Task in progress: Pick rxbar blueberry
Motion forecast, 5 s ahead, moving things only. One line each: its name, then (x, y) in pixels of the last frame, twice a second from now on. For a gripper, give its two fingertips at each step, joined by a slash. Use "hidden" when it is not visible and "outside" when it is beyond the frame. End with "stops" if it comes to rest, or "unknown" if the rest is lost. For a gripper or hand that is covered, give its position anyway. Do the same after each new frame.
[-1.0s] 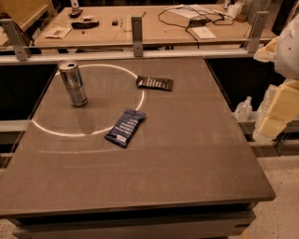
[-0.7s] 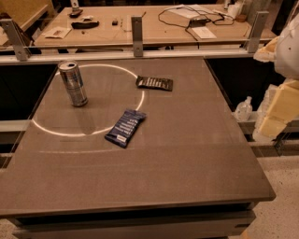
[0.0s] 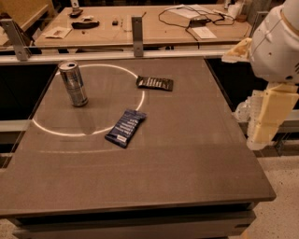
robot gripper: (222, 59)/(254, 148) (195, 72)/(254, 158) (176, 83)/(249, 161) (166, 87)/(236, 159) (150, 81)/(224, 144) (128, 78)/(203, 127) (107, 84)/(180, 123) (104, 91)/(171, 126) (100, 97)/(162, 129) (98, 103)/(159, 134) (95, 110)/(156, 138)

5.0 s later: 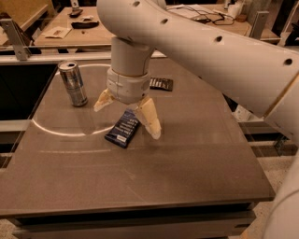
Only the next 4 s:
blue snack bar: (126, 128) (126, 128) (126, 128) (127, 128) (130, 128) (131, 126) (134, 119) (133, 107) (132, 94)
robot gripper: (95, 110)/(156, 138) (93, 115)/(156, 140) (96, 119)/(152, 140) (103, 124)/(147, 137) (115, 129)/(139, 135) (117, 127)/(140, 134) (119, 119)/(143, 128) (118, 105)/(143, 115) (117, 92)/(142, 104)

